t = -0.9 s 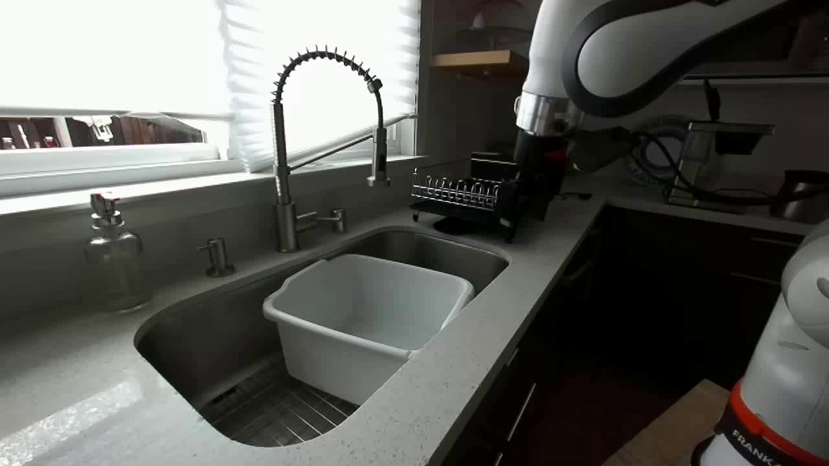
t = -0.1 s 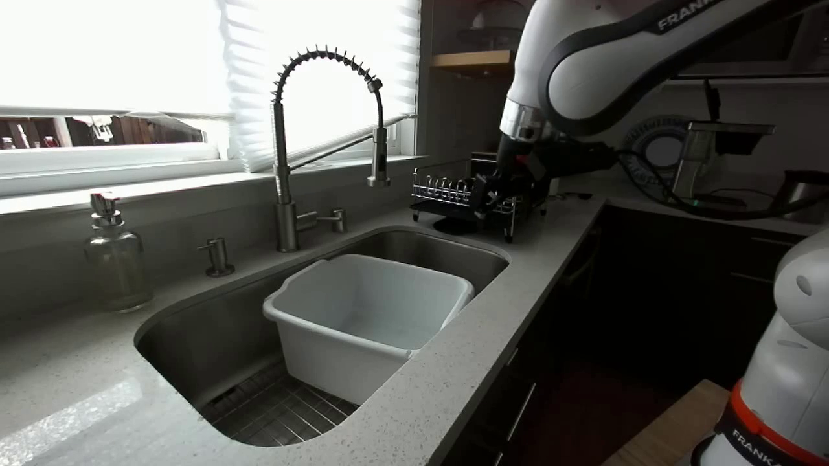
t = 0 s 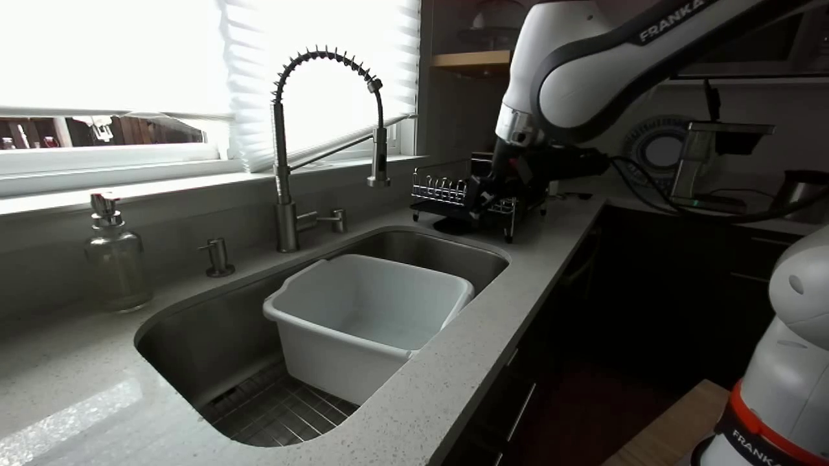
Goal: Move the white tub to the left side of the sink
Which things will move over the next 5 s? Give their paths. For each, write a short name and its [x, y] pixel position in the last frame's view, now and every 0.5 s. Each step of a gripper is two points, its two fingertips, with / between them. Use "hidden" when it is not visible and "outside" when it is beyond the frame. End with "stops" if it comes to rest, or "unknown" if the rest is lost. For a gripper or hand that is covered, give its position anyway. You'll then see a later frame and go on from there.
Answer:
white plastic tub: [367, 329] [367, 329] [367, 329] [367, 329] [367, 329] [367, 329] [367, 329] [367, 329] [361, 333] [343, 344] [316, 358]
gripper: [516, 221]/[478, 229] [500, 236]/[460, 235] [494, 242]/[455, 240] [492, 242]/[454, 239] [489, 241]/[452, 236] [483, 257]/[448, 249] [478, 270]/[444, 263] [467, 273]/[434, 267] [457, 285]/[425, 277] [443, 301]/[410, 292] [429, 313]/[394, 306]

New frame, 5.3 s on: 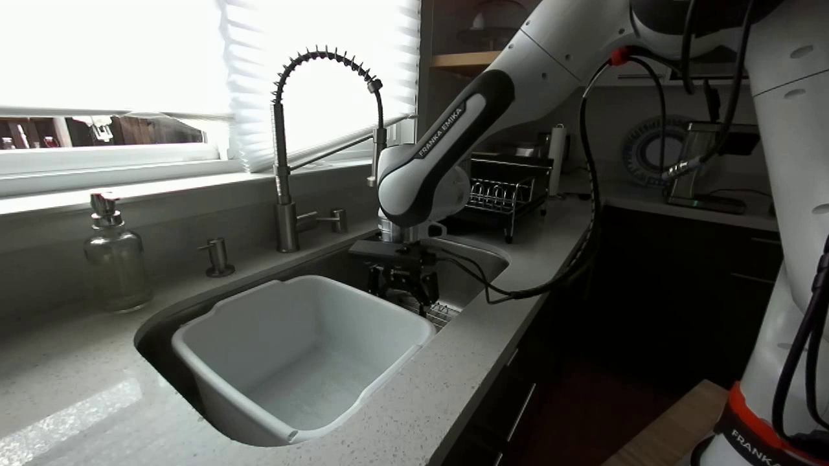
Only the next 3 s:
white plastic tub: [302, 365] [285, 372] stops
gripper: [423, 320]/[386, 313] [411, 332]/[373, 328] [417, 283]/[381, 282] [427, 245]/[387, 252] [445, 226]/[404, 234] [472, 189]/[435, 196] [490, 168]/[458, 172]

